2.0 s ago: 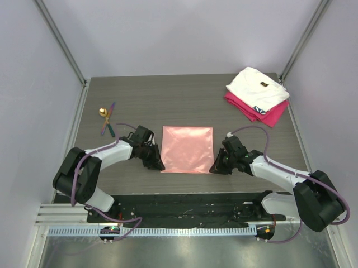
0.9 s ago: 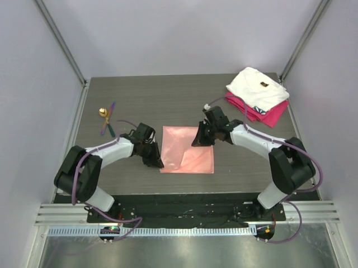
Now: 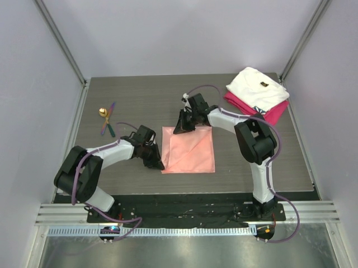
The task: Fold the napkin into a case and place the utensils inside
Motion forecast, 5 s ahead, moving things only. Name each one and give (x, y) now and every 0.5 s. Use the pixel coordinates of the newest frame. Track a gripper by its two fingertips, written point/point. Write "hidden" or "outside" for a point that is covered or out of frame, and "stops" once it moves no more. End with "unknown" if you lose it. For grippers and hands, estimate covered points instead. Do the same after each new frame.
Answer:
robot's left gripper: (163, 168)/(164, 168) (163, 169)/(164, 168) (163, 169)/(164, 168) (160, 161)/(164, 160) (159, 160)/(164, 157) (168, 156)/(170, 155) (168, 160)/(169, 160) (164, 163)/(168, 162) (166, 161)/(169, 160) (166, 165)/(169, 164) (173, 153)/(174, 152)
robot's right gripper: (175, 133)/(175, 133) (170, 130)/(170, 130) (168, 130)/(168, 130) (167, 127)/(171, 128) (180, 119)/(187, 120) (195, 133)/(197, 134) (202, 130)/(203, 131) (206, 131)/(208, 132) (187, 136)/(192, 136) (191, 141)/(197, 142) (187, 141)/(192, 141)

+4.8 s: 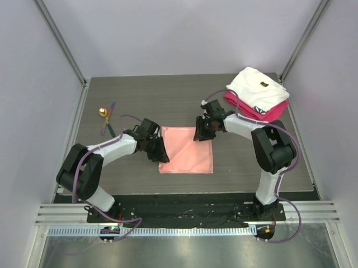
robot's left gripper: (167, 161)/(169, 161) (175, 154)/(175, 154) (174, 157)/(175, 157) (174, 157)/(175, 157) (172, 157)/(172, 157) (170, 160)/(171, 160) (167, 159)/(169, 159) (163, 168)/(164, 168) (153, 152)/(162, 148) (125, 131)/(132, 127) (145, 148)/(152, 144)
robot's right gripper: (194, 140)/(200, 140) (179, 143)/(182, 143) (186, 144)/(189, 144) (199, 133)/(203, 133) (200, 129)/(205, 129) (203, 130)/(208, 130) (197, 130)/(202, 129) (191, 143)/(196, 143) (193, 148)/(202, 148) (194, 150)/(205, 151) (185, 164)/(195, 160)

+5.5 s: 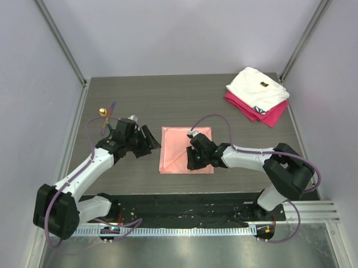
pink napkin: (186, 150) (191, 150) (195, 151) (195, 152) (195, 153) (195, 154) (194, 154) stops
robot's left gripper: (151, 151)/(160, 146) (156, 152)/(165, 147) (150, 151)/(159, 145) (147, 151)/(155, 145) (147, 152)/(155, 145) (146, 154)/(155, 148) (153, 158)/(161, 151) (158, 154)/(167, 146) (162, 151)/(170, 144) (167, 146)/(172, 141) (168, 143)/(168, 143)
robot's right gripper: (189, 167)/(192, 166) (203, 163)/(208, 163) (183, 160)/(193, 157) (179, 173)/(186, 169) (178, 177)/(186, 172) (181, 174)/(181, 174) (180, 175)/(180, 175) (178, 173)/(178, 173) (178, 171)/(178, 171) (179, 168)/(179, 168) (180, 168)/(180, 168)

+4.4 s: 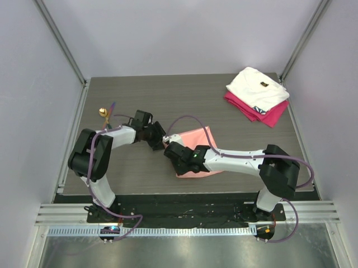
pink napkin: (195, 153) (193, 152) (177, 151) (143, 153) (139, 160) (145, 164) (157, 165) (166, 165) stops
robot's left gripper: (166, 147)/(172, 141) (168, 143)/(169, 143) (161, 137)/(161, 137) (114, 128)/(115, 128) (133, 133)/(133, 133) (161, 141)/(161, 141) (177, 137)/(179, 136) (177, 119)/(185, 115) (176, 161)/(185, 160) (186, 173)/(191, 173) (191, 174)/(198, 174)
robot's right gripper: (179, 169)/(179, 169) (180, 168)/(180, 168) (172, 168)/(172, 168) (113, 171)/(113, 171) (131, 175)/(131, 175) (167, 177)/(167, 177) (182, 174)/(182, 174) (191, 177)/(200, 176) (192, 163)/(200, 163) (196, 151)/(198, 151) (194, 147)/(194, 147)

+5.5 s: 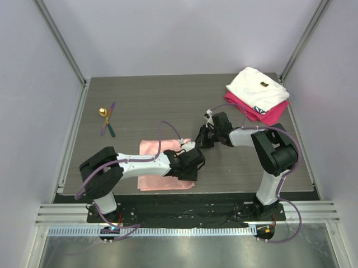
pink napkin: (166, 165) (164, 166) (165, 166) (166, 166) (167, 166) (168, 166) (168, 166) (168, 166) (168, 166) (170, 166) (174, 165)
robot's left gripper: (189, 178)/(196, 179) (190, 181)/(192, 181) (191, 181)/(191, 181) (192, 179)/(193, 179) (195, 177)/(196, 177) (193, 175)/(200, 176) (166, 155)/(175, 153) (141, 158)/(152, 154) stops
robot's right gripper: (192, 147)/(193, 147) (191, 145)/(191, 145) (191, 144)/(191, 144) (200, 161)/(200, 161) (193, 180)/(193, 180) (200, 182)/(200, 182) (199, 173)/(208, 173) (191, 175)/(199, 175) (189, 175)/(200, 176) (197, 176)/(198, 176) (206, 167)/(210, 167)

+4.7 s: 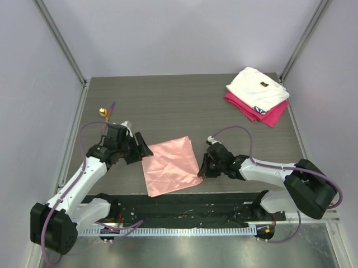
pink napkin: (171, 166) (175, 164) (176, 164) (176, 164) (177, 161) (179, 158) (180, 157) (180, 157) (177, 159) (180, 157) (181, 156)
robot's left gripper: (142, 158)/(152, 153) (140, 159)/(150, 154) (132, 158)/(142, 149) (125, 156)/(133, 145) (127, 153)/(134, 142) (128, 153)/(135, 142) (128, 153)/(135, 142) (128, 152)/(135, 142) (130, 154)/(137, 143) (140, 155)/(148, 144) (144, 155)/(151, 144)
robot's right gripper: (200, 174)/(200, 174) (206, 162)/(216, 161) (179, 166)/(190, 161) (156, 190)/(164, 183) (155, 190)/(163, 183) (158, 178)/(166, 173) (159, 181)/(166, 176) (160, 181)/(165, 177) (162, 178)/(162, 178) (167, 173)/(167, 173) (167, 171)/(167, 171)

